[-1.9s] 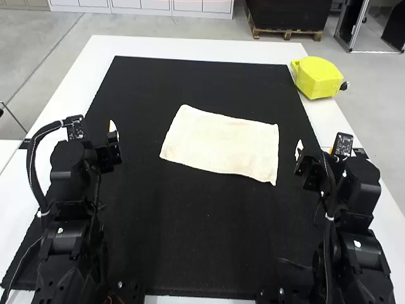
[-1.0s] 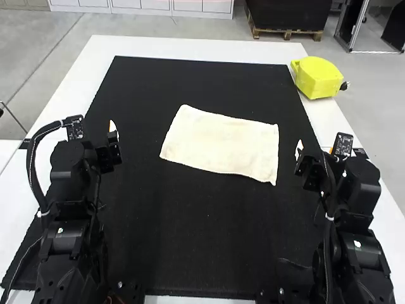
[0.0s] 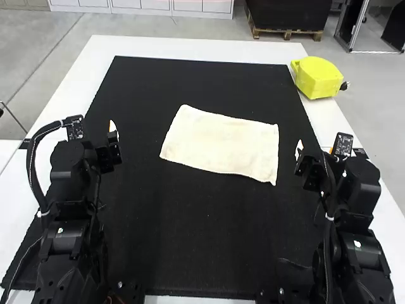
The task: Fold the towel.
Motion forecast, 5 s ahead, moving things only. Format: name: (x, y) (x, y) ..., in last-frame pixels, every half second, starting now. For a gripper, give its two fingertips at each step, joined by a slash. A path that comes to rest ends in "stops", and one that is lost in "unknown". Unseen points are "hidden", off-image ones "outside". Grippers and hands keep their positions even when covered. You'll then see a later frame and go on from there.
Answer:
robot's left gripper: (79, 134)/(112, 124) (79, 134)/(112, 124) (79, 134)/(112, 124) (79, 134)/(112, 124) (88, 117)/(121, 111) (80, 91)/(115, 85) (84, 54)/(117, 43) (109, 53)/(136, 38) (112, 50)/(137, 34) (134, 53)/(158, 43) (154, 61)/(176, 52)
robot's right gripper: (302, 142)/(333, 145) (302, 142)/(333, 145) (302, 142)/(333, 145) (302, 142)/(333, 145) (306, 128)/(341, 127) (316, 108)/(354, 107) (330, 65)/(370, 68) (326, 65)/(362, 70) (315, 72)/(346, 77) (306, 76)/(332, 83) (291, 78)/(312, 88)

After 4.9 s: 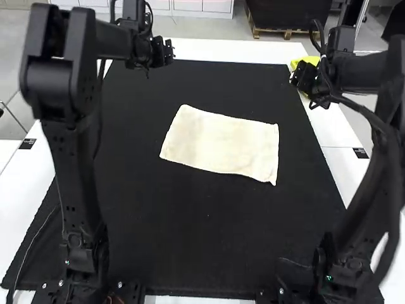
robot's left gripper: (151, 60)/(173, 52) (160, 66)/(180, 58) (171, 73)/(191, 66) (171, 74)/(191, 67) (171, 75)/(191, 68) (172, 81)/(191, 74) (176, 97)/(195, 90) (173, 102)/(191, 94) (178, 109)/(196, 103) (187, 114)/(189, 114) (184, 110)/(186, 110)
robot's right gripper: (293, 76)/(316, 86) (283, 87)/(301, 100) (273, 104)/(290, 117) (265, 111)/(281, 124) (265, 111)/(280, 125) (275, 125)/(275, 125) (275, 126)/(275, 126) (274, 126)/(274, 126) (274, 126)/(274, 126) (274, 126)/(274, 126) (263, 122)/(263, 122)

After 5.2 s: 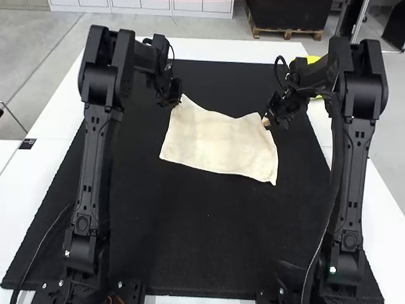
cream towel: (220, 141) (220, 143) (218, 134) (219, 131) (220, 134) (220, 141) (219, 148) (217, 151) (218, 153) stops
robot's left gripper: (181, 104)/(183, 103) (177, 108)/(179, 107) (173, 93)/(175, 92) (163, 98)/(165, 97) (167, 107)/(169, 107) (167, 116)/(169, 115) (165, 129)/(167, 129) (166, 123)/(168, 123) (170, 132)/(172, 132) (169, 137)/(171, 137) (167, 142)/(169, 142)
robot's right gripper: (264, 119)/(264, 119) (267, 110)/(267, 110) (270, 100)/(270, 100) (271, 94)/(271, 94) (272, 98)/(272, 98) (280, 111)/(280, 111) (282, 134)/(282, 134) (281, 145)/(281, 145) (282, 146)/(282, 146) (280, 157)/(280, 157) (276, 164)/(276, 164)

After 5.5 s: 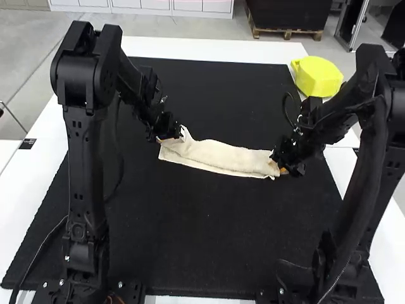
cream towel: (218, 157) (216, 156) (216, 156) (216, 156) (216, 156) (216, 156) (218, 158) (235, 156) (228, 154) (222, 152) (216, 150)
robot's left gripper: (164, 143)/(183, 137) (149, 129)/(170, 122) (142, 108)/(165, 101) (138, 96)/(162, 87) (135, 106)/(160, 97) (131, 129)/(157, 119) (131, 129)/(157, 120) (131, 129)/(157, 119) (131, 128)/(157, 119) (130, 126)/(156, 117) (125, 127)/(152, 116)
robot's right gripper: (270, 158)/(281, 165) (268, 151)/(284, 162) (267, 151)/(283, 162) (266, 152)/(282, 164) (259, 150)/(275, 163) (263, 157)/(272, 164) (270, 164)/(270, 164) (294, 158)/(294, 158) (258, 141)/(258, 141) (241, 139)/(241, 139) (216, 136)/(216, 136)

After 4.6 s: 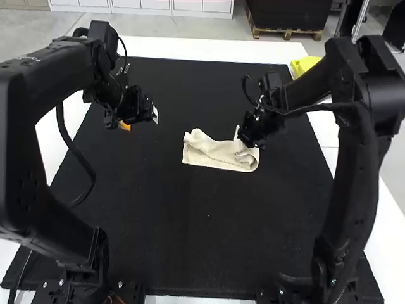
cream towel: (221, 151) (215, 150) (211, 149) (210, 148) (209, 148) (206, 148) stops
robot's right gripper: (237, 138)/(237, 138) (214, 136)/(214, 136) (203, 136)/(203, 136) (195, 134)/(195, 134) (187, 128)/(201, 134) (201, 118)/(202, 118) (202, 137)/(202, 137) (199, 135)/(199, 135) (195, 129)/(195, 129) (190, 143)/(190, 143) (186, 145)/(186, 145)

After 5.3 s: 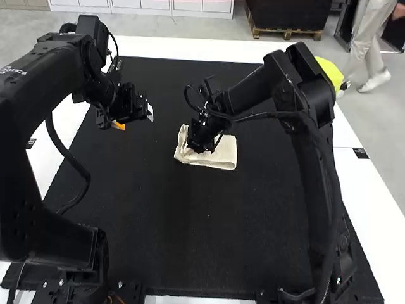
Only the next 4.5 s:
robot's left gripper: (124, 126)/(151, 115) (124, 126)/(151, 115) (123, 126)/(151, 115) (123, 126)/(151, 115) (124, 117)/(151, 106) (123, 100)/(151, 88) (99, 71)/(130, 58) (78, 73)/(116, 66) (69, 81)/(108, 78) (66, 74)/(106, 73)
robot's right gripper: (185, 148)/(185, 148) (179, 138)/(179, 138) (178, 148)/(178, 148) (176, 145)/(176, 145) (179, 104)/(179, 104) (219, 58)/(219, 58) (281, 25)/(281, 25) (356, 45)/(356, 45) (340, 77)/(340, 77) (321, 95)/(321, 95)

